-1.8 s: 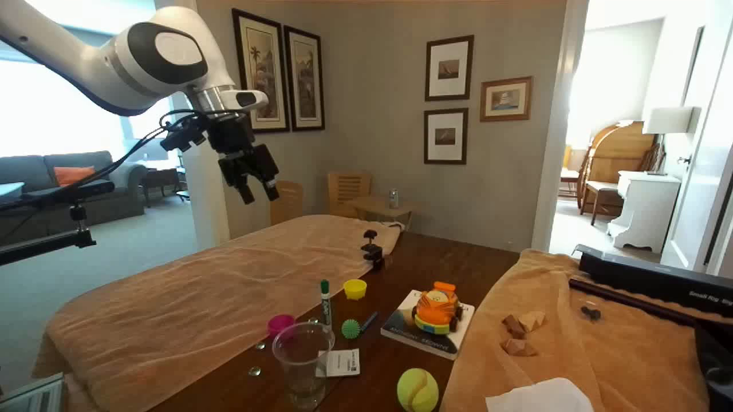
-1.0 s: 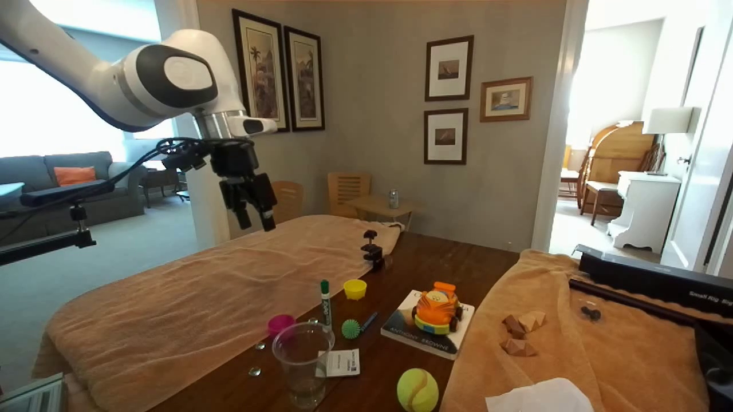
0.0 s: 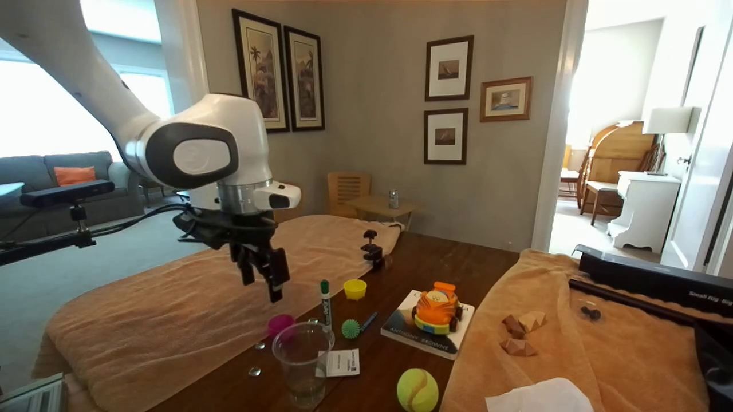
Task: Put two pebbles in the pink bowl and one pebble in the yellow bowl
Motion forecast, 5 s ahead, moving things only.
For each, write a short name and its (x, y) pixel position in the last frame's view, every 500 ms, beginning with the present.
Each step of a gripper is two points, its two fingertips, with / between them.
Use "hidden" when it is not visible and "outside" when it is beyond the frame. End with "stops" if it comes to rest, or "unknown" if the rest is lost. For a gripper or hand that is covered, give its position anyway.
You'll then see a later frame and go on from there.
gripper: (276, 299)/(251, 284) (269, 334)/(241, 318) (270, 356)/(240, 341) (272, 362)/(240, 350) (270, 360)/(239, 347) (264, 352)/(236, 338) (267, 352)/(240, 337) (266, 349)/(251, 341) (268, 350)/(255, 342) (266, 349)/(260, 346) (259, 346)/(253, 343)

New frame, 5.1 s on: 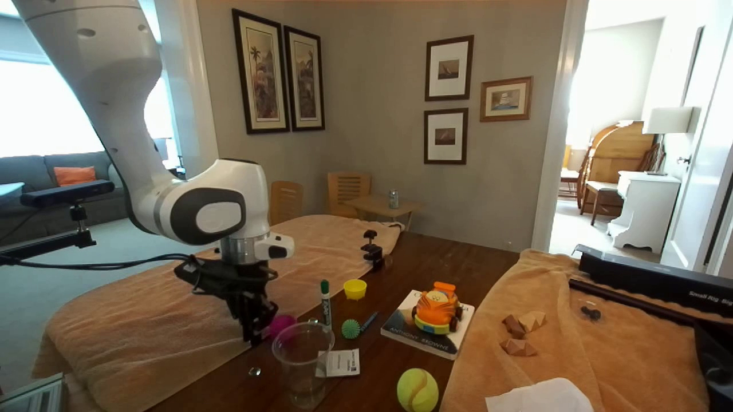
clear glass pebble: (252, 341) (251, 312) (266, 300) (278, 306) (278, 312) (277, 318) (277, 323) hidden hidden hidden hidden
gripper: (257, 343)/(251, 340) (255, 313)/(249, 311) (270, 302)/(264, 299) (283, 308)/(277, 305) (284, 321)/(278, 318) (281, 326)/(274, 323) (285, 323)/(272, 318) (287, 324)/(259, 313) (274, 329)/(246, 313) (276, 340)/(247, 325) (275, 343)/(246, 329)

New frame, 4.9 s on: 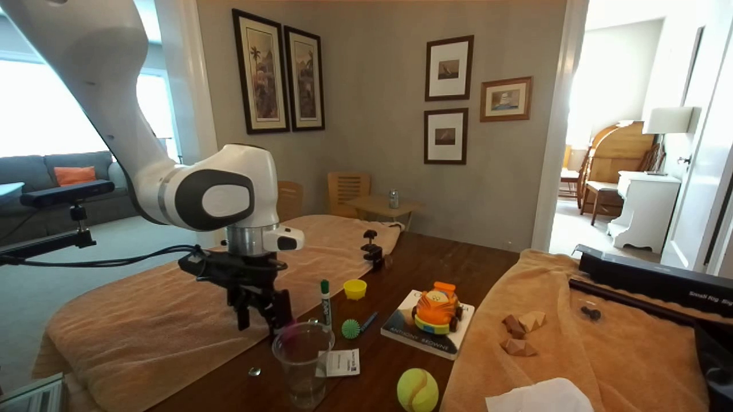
clear glass pebble: (254, 371) (254, 371) (254, 371) (254, 371) (254, 371) (258, 373) (248, 356) (254, 320) (272, 276) (290, 256) (309, 249)
gripper: (275, 343)/(246, 329) (273, 355)/(244, 339) (268, 368)/(240, 350) (267, 379)/(241, 363) (268, 380)/(247, 368) (266, 374)/(258, 370) (258, 366)/(251, 362) (251, 326)/(244, 324) (281, 272)/(274, 270) (294, 258)/(287, 256) (315, 248)/(308, 247)

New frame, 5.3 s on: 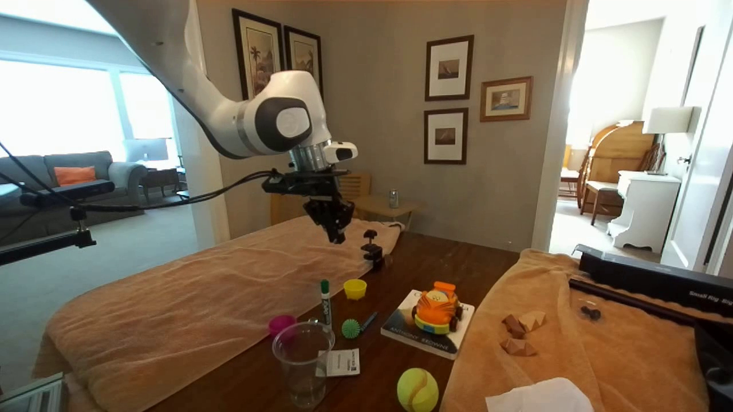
clear glass pebble: (336, 240) (352, 251) (357, 262) (357, 273) (357, 278) hidden hidden hidden hidden hidden hidden
gripper: (341, 242)/(334, 241) (362, 252)/(356, 251) (361, 267)/(355, 266) (361, 276)/(355, 274) (361, 279)/(355, 278) (365, 281)/(349, 276) (359, 271)/(333, 265) (336, 266)/(311, 260) (326, 262)/(301, 257) (316, 267)/(291, 261) (317, 278)/(297, 268)

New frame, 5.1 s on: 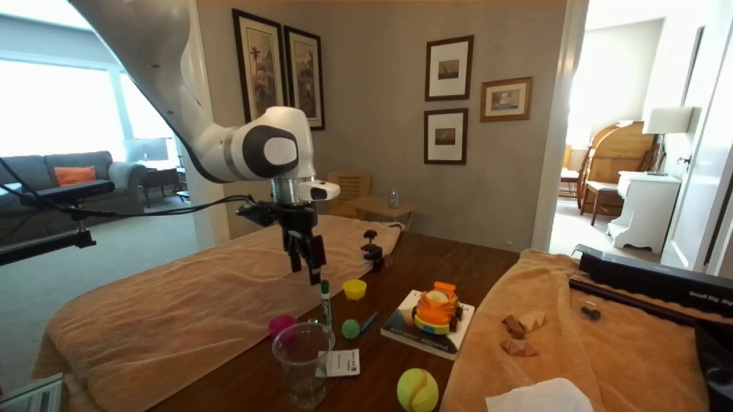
green-capped marker: (325, 304) (325, 304) (326, 304) (330, 306) (345, 312) stops
gripper: (316, 282)/(298, 271) (315, 290)/(299, 278) (315, 300)/(302, 284) (321, 315)/(309, 296) (319, 328)/(308, 308) (322, 330)/(312, 314) (322, 325)/(318, 318) (321, 326)/(316, 316) (320, 326)/(314, 316) (318, 326)/(312, 315) (315, 321)/(312, 316)

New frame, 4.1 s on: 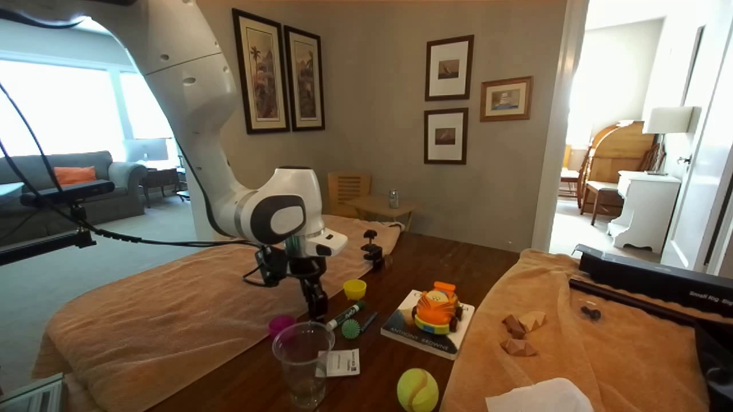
clear glass pebble: (312, 320) (311, 320) (311, 320) (303, 318) (283, 310) (272, 306) (274, 311) hidden hidden hidden hidden
gripper: (320, 325)/(314, 316) (318, 326)/(312, 315) (315, 321)/(312, 316) (305, 322)/(302, 317) (288, 311)/(285, 306) (272, 306)/(270, 301) (279, 313)/(277, 308) (283, 318)/(280, 313) (285, 322)/(282, 317) (283, 325)/(272, 309) (269, 306)/(254, 289)

